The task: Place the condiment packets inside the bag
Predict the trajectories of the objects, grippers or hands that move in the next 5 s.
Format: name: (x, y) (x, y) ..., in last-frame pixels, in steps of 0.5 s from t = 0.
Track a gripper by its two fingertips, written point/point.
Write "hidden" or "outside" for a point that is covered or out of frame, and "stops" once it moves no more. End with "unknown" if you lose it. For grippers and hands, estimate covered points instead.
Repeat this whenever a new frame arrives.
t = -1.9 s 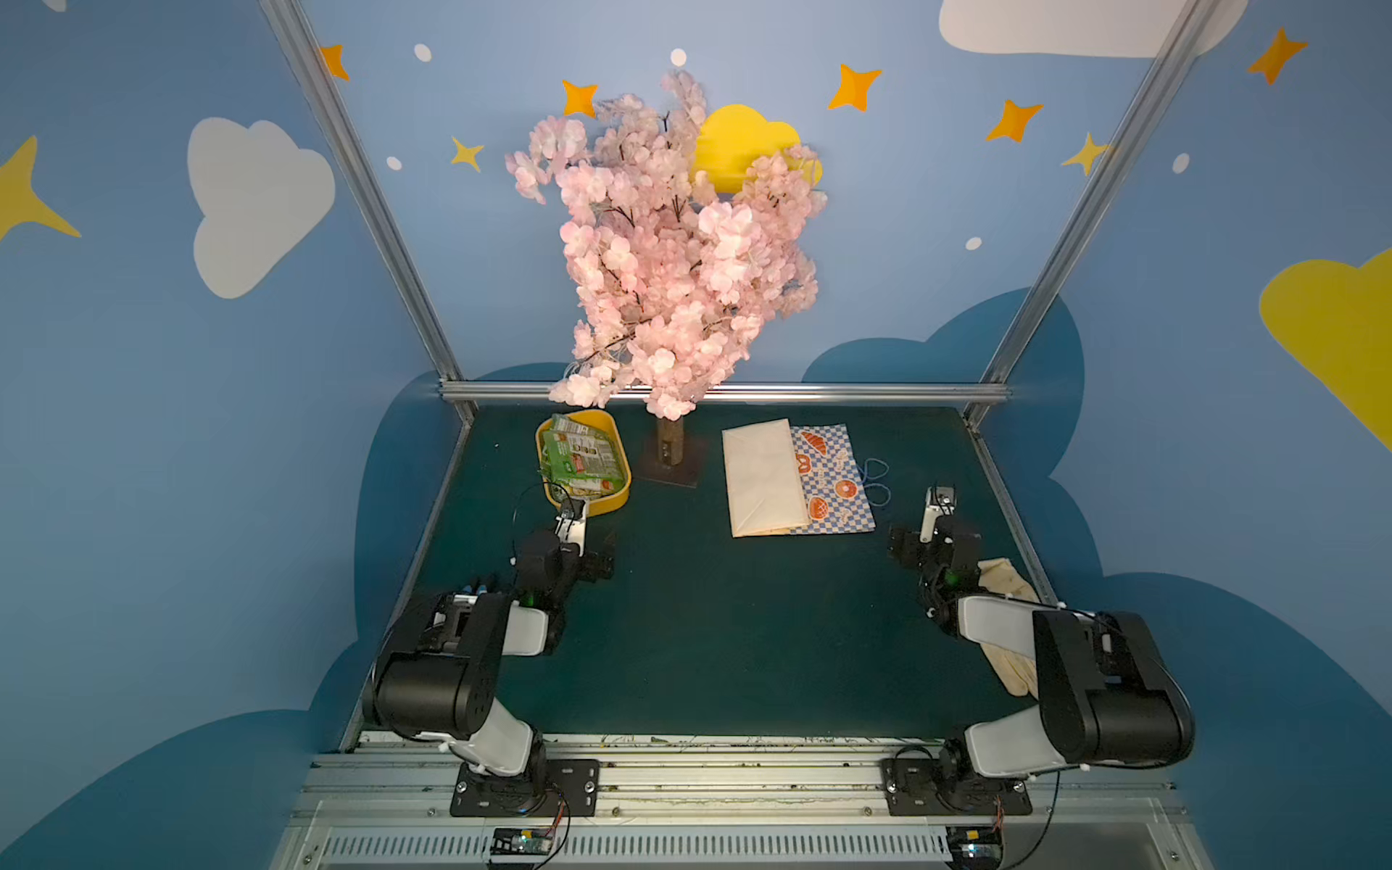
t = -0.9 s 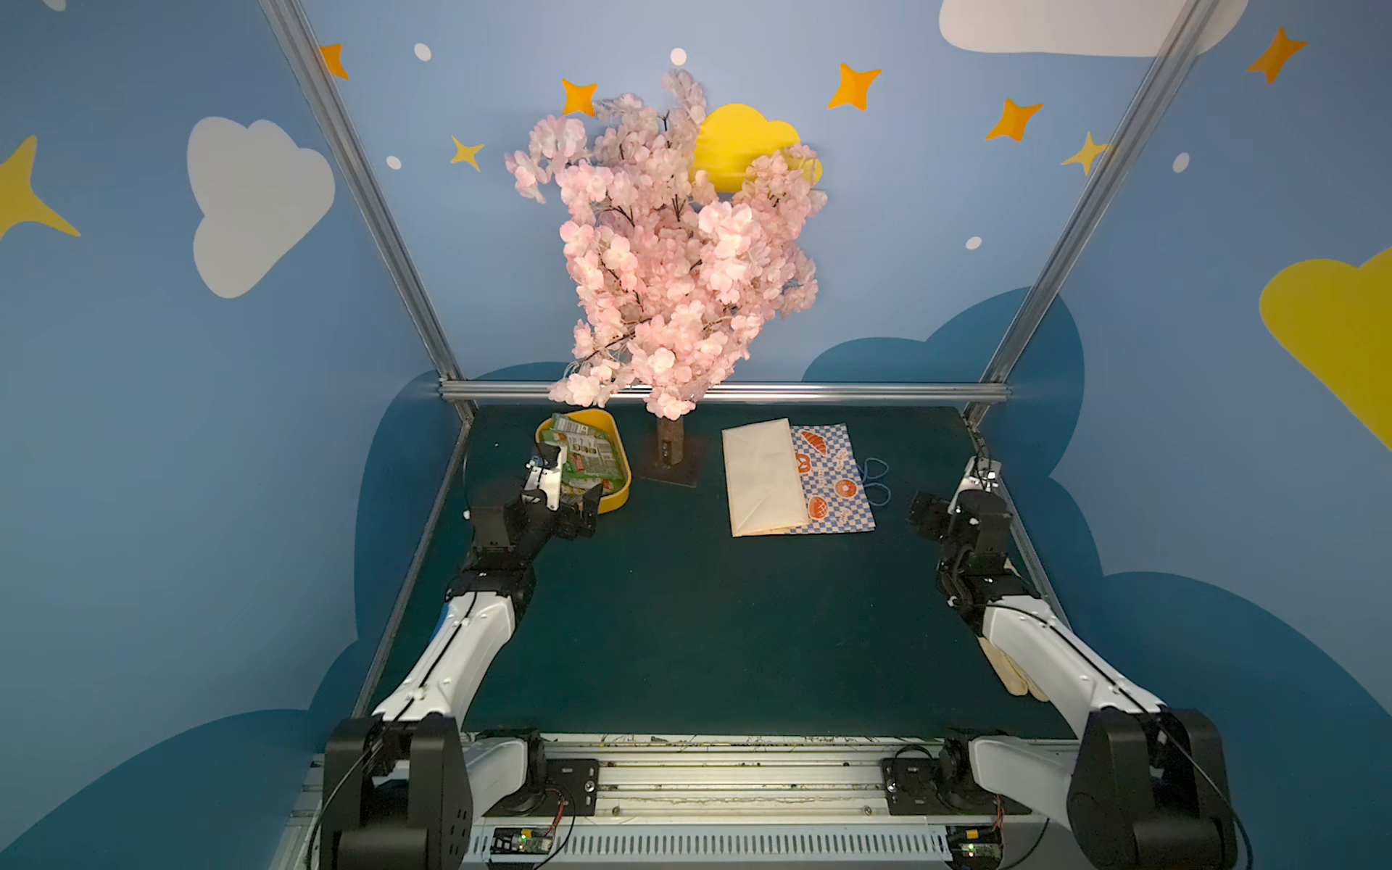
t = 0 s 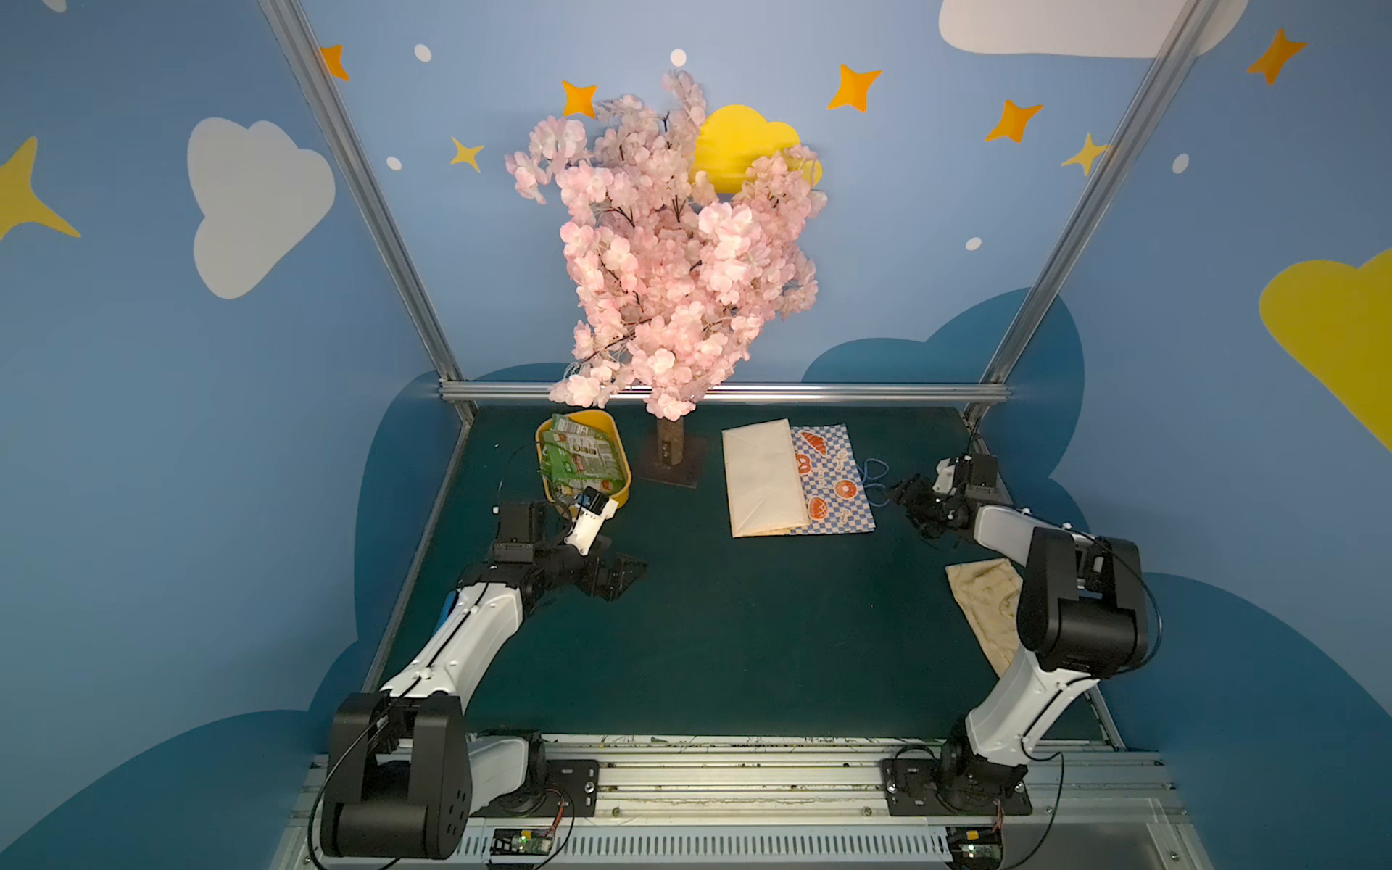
blue checkered paper bag: (796, 478) (796, 478) (796, 478) (795, 478) (789, 464) (789, 506) (736, 540) (714, 547) (723, 555) (716, 558) (705, 551)
robot's left gripper: (611, 541)/(646, 565) (611, 546)/(646, 568) (610, 544)/(644, 566) (608, 542)/(643, 564) (610, 540)/(644, 566) (622, 505)/(653, 543) (646, 518)/(674, 548) (639, 514)/(672, 534) (618, 527)/(658, 545) (610, 503)/(654, 521) (611, 533)/(654, 544)
robot's right gripper: (885, 489)/(904, 510) (870, 492)/(886, 511) (871, 482)/(879, 498) (867, 486)/(867, 486) (854, 423)/(854, 423) (791, 427)/(791, 427) (742, 493)/(742, 493) (722, 528)/(722, 528) (738, 506)/(739, 506) (733, 510)/(733, 510) (725, 503)/(726, 503)

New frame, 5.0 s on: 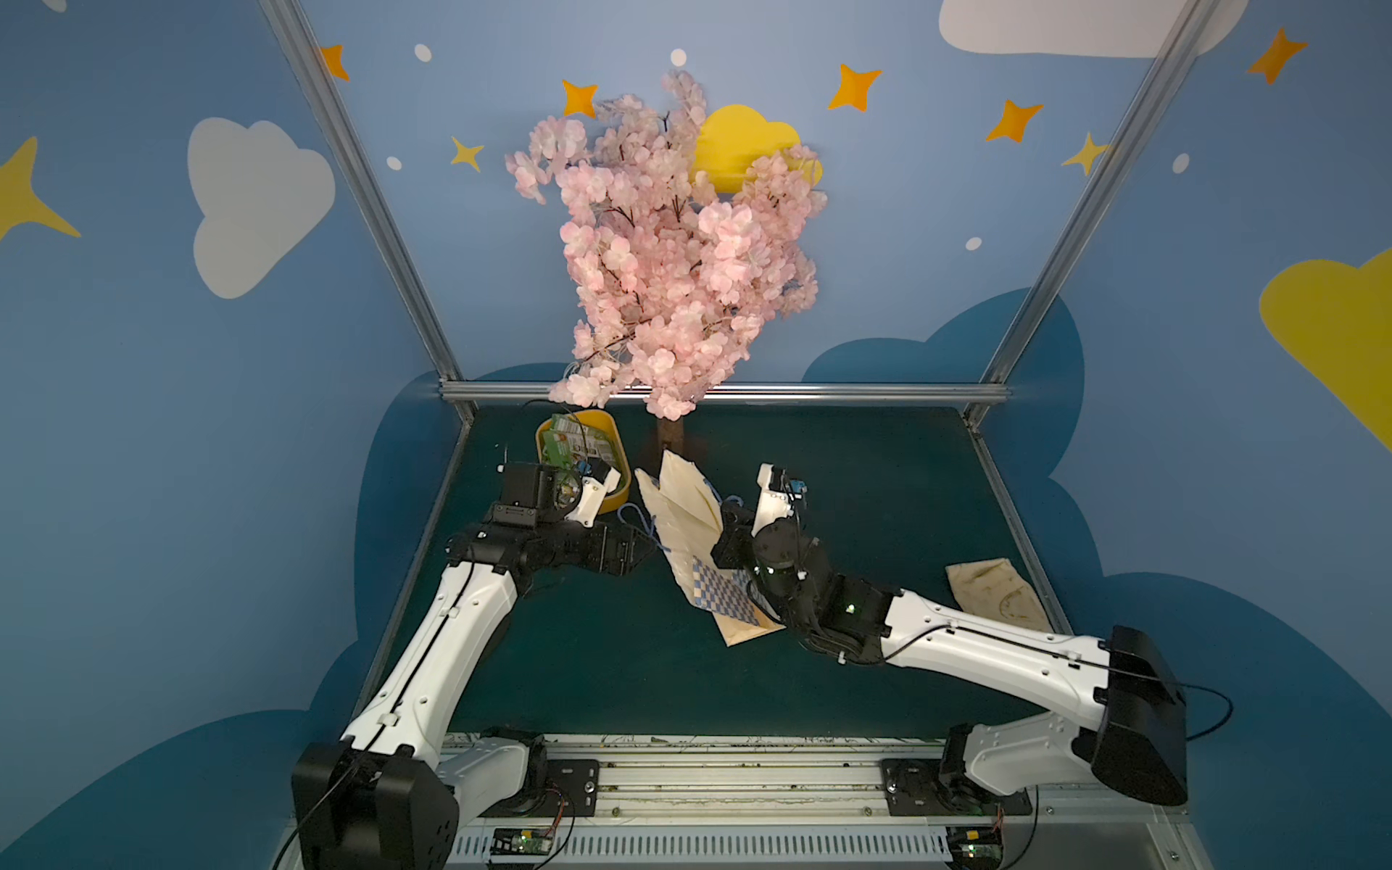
blue checkered paper bag: (705, 550) (691, 546) (694, 550) (692, 550) (694, 554) (673, 532) (691, 529) (705, 529) (697, 529) stops
robot's left gripper: (611, 534)/(654, 545) (616, 545)/(657, 551) (611, 533)/(652, 535) (627, 523)/(662, 523) (633, 534)/(655, 532) (648, 514)/(648, 514) (662, 516)/(662, 516) (683, 518)/(683, 519) (679, 510)/(679, 511) stops
robot's right gripper: (724, 504)/(724, 504) (694, 502)/(694, 502) (690, 499)/(690, 499) (687, 502)/(687, 502) (684, 502)/(684, 502) (712, 512)/(712, 512) (779, 541)/(810, 545) (789, 548)/(840, 548) (755, 544)/(813, 547) (743, 545)/(792, 561) (740, 533)/(785, 555)

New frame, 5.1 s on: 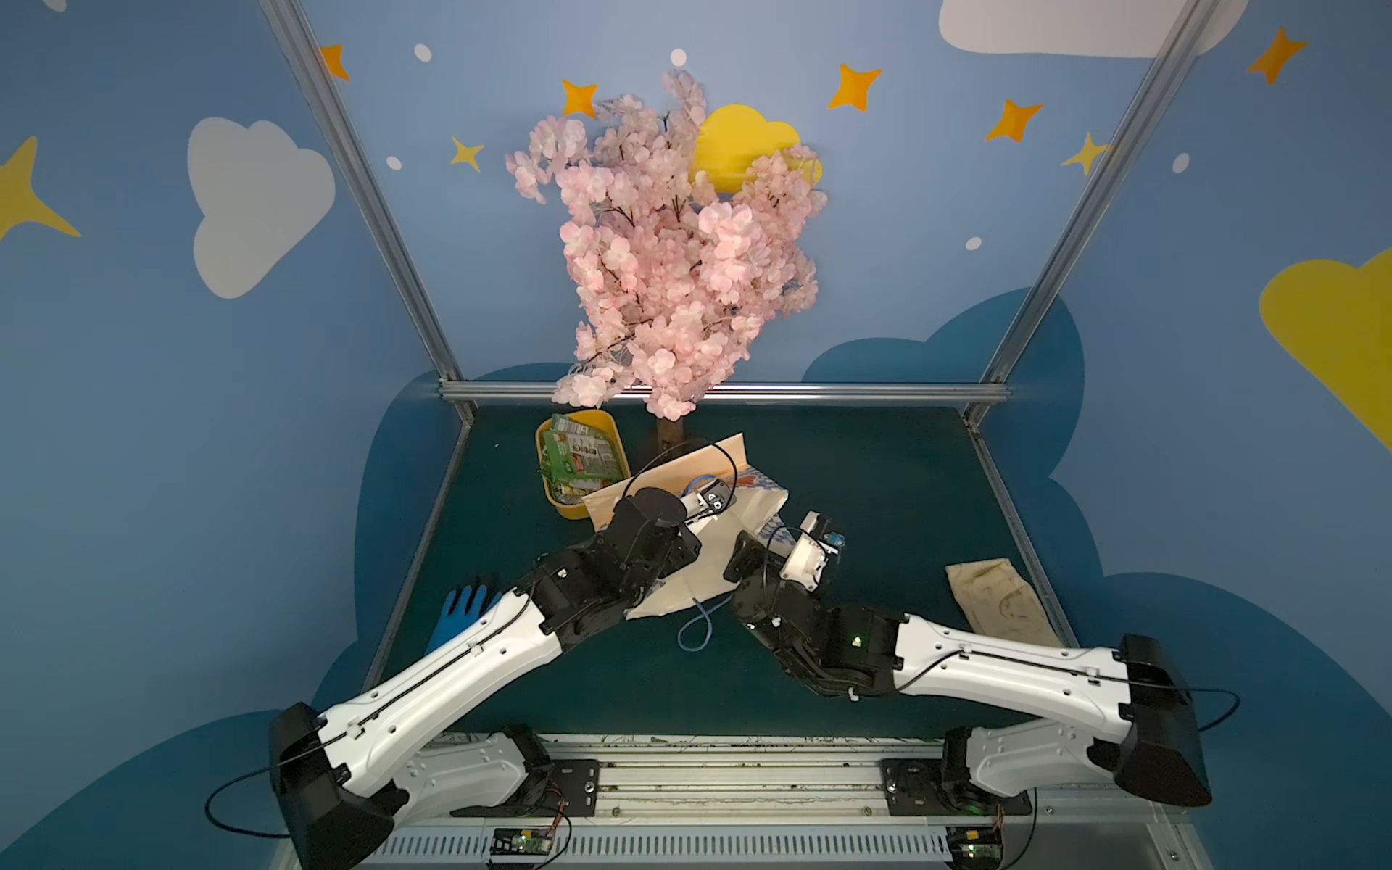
blue checkered paper bag: (689, 526) (697, 528) (717, 527) (749, 522) (755, 518) (769, 507) (776, 490) (765, 496) (758, 498) (768, 498) (784, 493)
robot's left gripper: (678, 502)/(678, 502) (679, 497)/(679, 497) (685, 492)/(685, 492) (672, 484)/(672, 484) (674, 481)/(674, 481) (724, 455)/(724, 455) (750, 444)/(750, 444) (733, 445)/(733, 445) (723, 450)/(724, 450) (720, 452)/(720, 452) (740, 453)/(752, 456)
robot's right gripper: (743, 534)/(789, 555) (770, 549)/(817, 572) (758, 553)/(773, 560) (834, 542)/(835, 542) (823, 537)/(852, 537) (856, 508)/(907, 512) (891, 494)/(948, 505) (793, 528)/(844, 534) (773, 458)/(824, 477) (826, 458)/(842, 465) (862, 455)/(869, 458)

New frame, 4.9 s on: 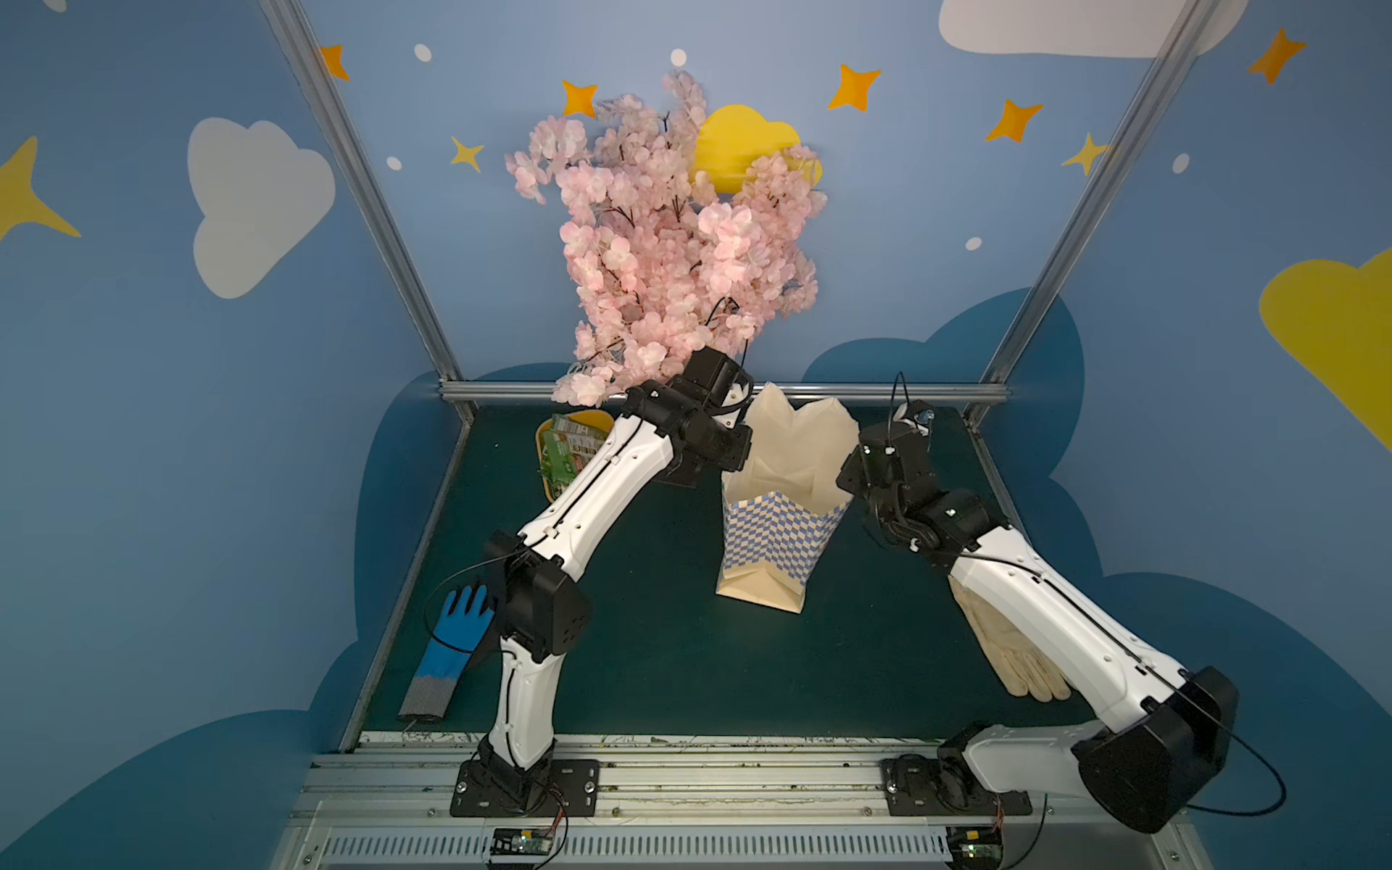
yellow tray of packets: (583, 463) (583, 463) (583, 463) (583, 463) (583, 463) (583, 463) (580, 468) (571, 479) (577, 509) (603, 547) (629, 585)
green and orange condiment packet: (581, 455) (581, 455) (581, 455) hidden (581, 455) (581, 455) (577, 459) (567, 470) (570, 503) (594, 539) (618, 576)
robot's left gripper: (735, 454)/(744, 456) (733, 438)/(755, 445) (707, 439)/(746, 454) (665, 419)/(718, 444) (543, 478)/(593, 482) (578, 514)/(610, 533) (603, 486)/(636, 510) (612, 492)/(622, 500) (631, 560)/(632, 561) (666, 614)/(667, 617) (661, 597)/(682, 647)
robot's right gripper: (863, 455)/(869, 458) (853, 442)/(861, 445) (846, 434)/(892, 451) (868, 412)/(921, 431) (793, 466)/(841, 458) (686, 572)/(726, 540) (710, 636)/(744, 597) (718, 637)/(752, 600) (721, 632)/(757, 597) (736, 636)/(772, 605) (727, 642)/(768, 607)

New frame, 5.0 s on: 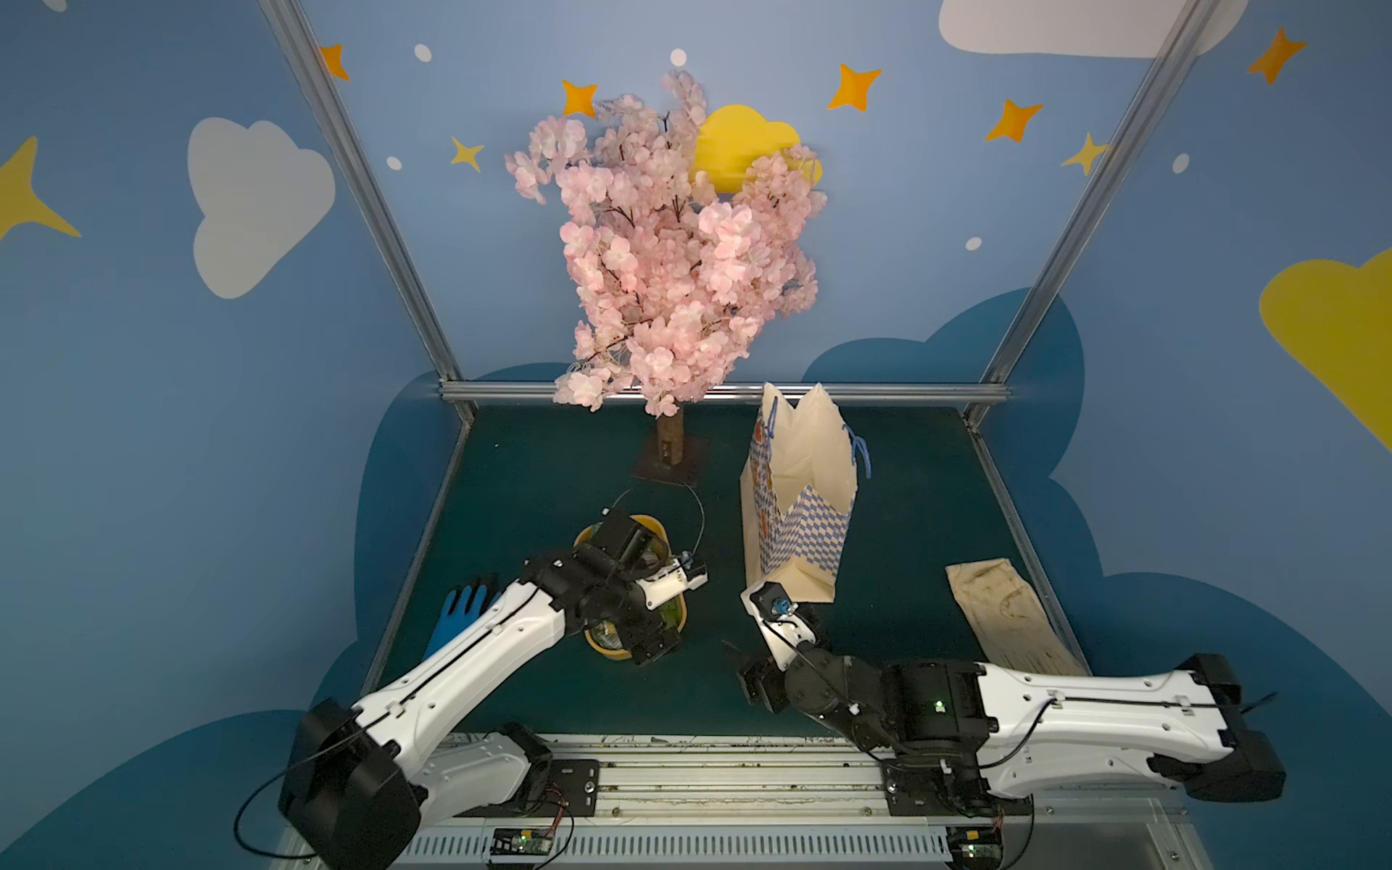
robot's left gripper: (656, 592)/(680, 643) (544, 552)/(590, 572) (519, 549)/(556, 538) (516, 557)/(542, 544) (520, 558)/(540, 548) (537, 561)/(559, 554) stops
robot's right gripper: (724, 643)/(765, 607) (635, 615)/(685, 575) (591, 590)/(635, 561) (581, 582)/(617, 561) (601, 576)/(611, 570) (636, 557)/(636, 557) (636, 566)/(640, 564) (628, 587)/(666, 563) (657, 617)/(679, 581) (657, 611)/(671, 575) (650, 620)/(660, 585)

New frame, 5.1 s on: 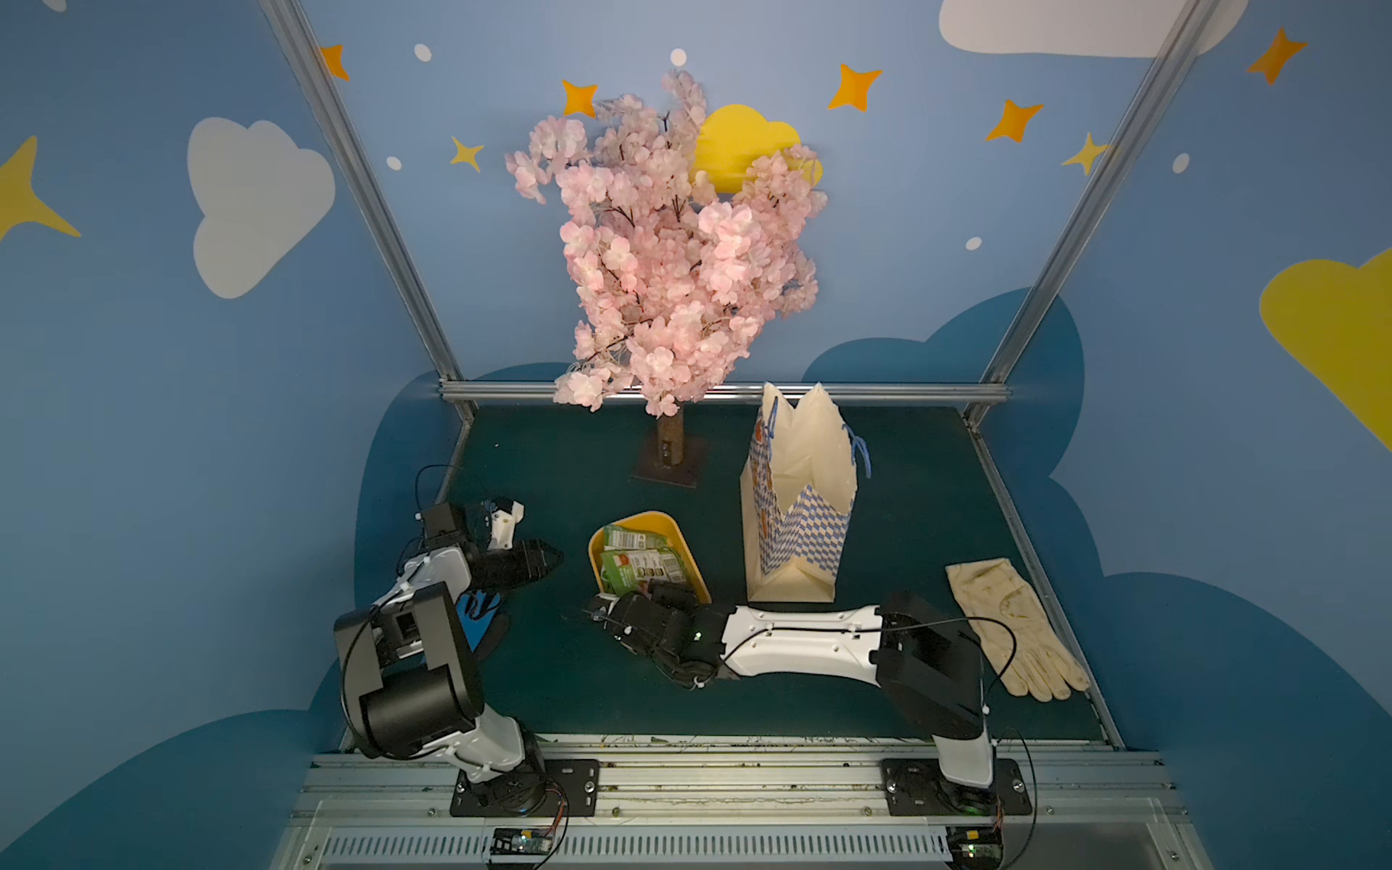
green and orange condiment packet: (644, 581) (645, 574) (651, 557) (661, 544) (661, 544) (698, 463) (819, 396) (856, 376) (822, 394) hidden hidden
robot's right gripper: (649, 620)/(659, 584) (647, 601)/(657, 574) (656, 561)/(659, 557) (652, 536)/(667, 524) (653, 530)/(654, 530) (709, 454)/(709, 453) (831, 383)/(831, 383) (854, 362)/(854, 362) (820, 378)/(828, 378) (781, 389)/(809, 385) (656, 556)/(688, 523)

